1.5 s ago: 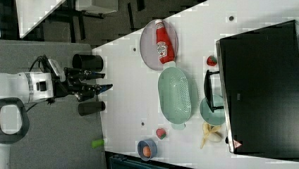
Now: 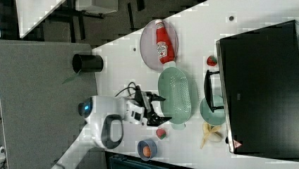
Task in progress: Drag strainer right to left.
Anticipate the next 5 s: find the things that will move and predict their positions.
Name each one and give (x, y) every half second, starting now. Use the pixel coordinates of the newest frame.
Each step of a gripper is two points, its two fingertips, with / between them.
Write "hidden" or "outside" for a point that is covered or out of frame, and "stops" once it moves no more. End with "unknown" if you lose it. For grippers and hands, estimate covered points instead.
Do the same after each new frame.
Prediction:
green oval strainer: (175, 96) (175, 96) (173, 96) (171, 96) (165, 95) (156, 97) (148, 99) (140, 100) (135, 101) (129, 102) (125, 102)
black robot gripper: (165, 99)/(172, 118) (176, 89)/(180, 107) (174, 90)/(178, 108) (171, 91)/(174, 109) (163, 92)/(165, 108) (155, 93)/(157, 109) (147, 93)/(149, 110) (139, 95)/(141, 111) (135, 96)/(136, 112) (130, 98)/(132, 114) (122, 98)/(123, 114)

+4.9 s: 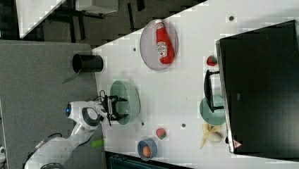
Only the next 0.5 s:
black robot gripper: (127, 100)/(128, 115) (104, 94)/(108, 112)

